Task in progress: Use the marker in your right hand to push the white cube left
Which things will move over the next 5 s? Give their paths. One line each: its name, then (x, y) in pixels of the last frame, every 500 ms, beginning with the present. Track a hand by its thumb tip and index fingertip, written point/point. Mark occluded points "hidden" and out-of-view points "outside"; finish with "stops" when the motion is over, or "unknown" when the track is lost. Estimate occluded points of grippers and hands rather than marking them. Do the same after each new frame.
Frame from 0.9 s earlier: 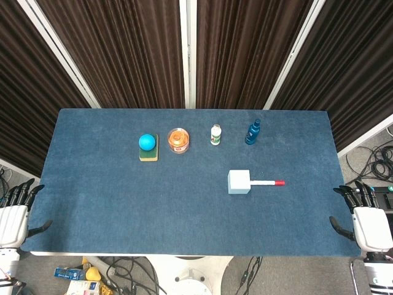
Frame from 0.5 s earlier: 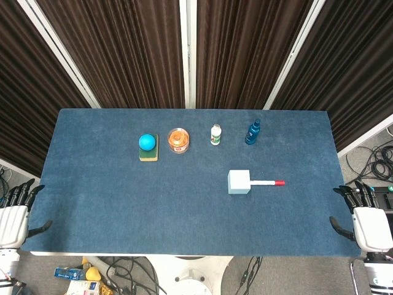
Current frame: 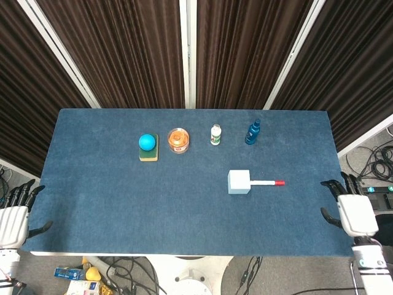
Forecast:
white cube: (239, 182) (239, 182) (239, 182) (239, 182) (239, 182) (239, 182) (220, 184) (196, 188) (192, 189) (176, 191) (165, 191)
white marker with red cap: (267, 183) (267, 183) (267, 183) (267, 183) (267, 182) (268, 181) (248, 181) (224, 182) (226, 186) (208, 190) (210, 187)
left robot hand: (52, 222)/(45, 186) (51, 223)/(43, 188) (50, 225)/(42, 189) stops
right robot hand: (322, 208)/(321, 183) (288, 194)/(284, 176) (273, 189)/(270, 176) (269, 187)/(266, 177) (271, 186)/(269, 177) (274, 185)/(272, 175) (254, 184)/(251, 175) (230, 185)/(226, 176) (233, 189)/(229, 180) (214, 192)/(209, 184) (218, 190)/(213, 181)

